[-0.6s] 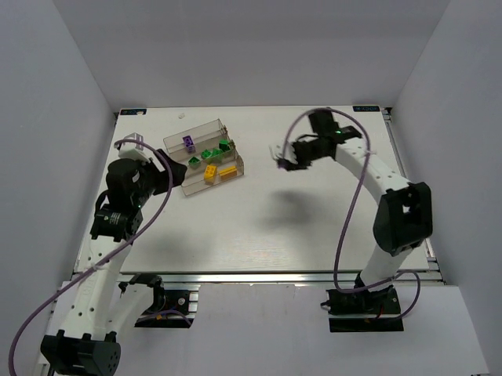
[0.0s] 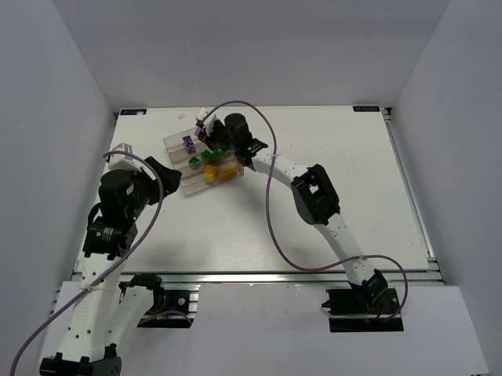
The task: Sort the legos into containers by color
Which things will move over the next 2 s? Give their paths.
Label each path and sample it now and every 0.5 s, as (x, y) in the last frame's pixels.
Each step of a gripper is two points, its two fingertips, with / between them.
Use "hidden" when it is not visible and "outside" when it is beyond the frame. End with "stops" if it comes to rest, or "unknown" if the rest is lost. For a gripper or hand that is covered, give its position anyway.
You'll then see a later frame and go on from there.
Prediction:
robot's left gripper: (160, 181)/(179, 172) (164, 179)/(184, 170) (164, 177)/(184, 168) (175, 171)/(180, 169) (180, 170)/(199, 165)
robot's right gripper: (200, 137)/(204, 129) (195, 128)/(201, 122) (193, 138)/(205, 124) (204, 123)/(219, 105) (276, 167)/(295, 152)

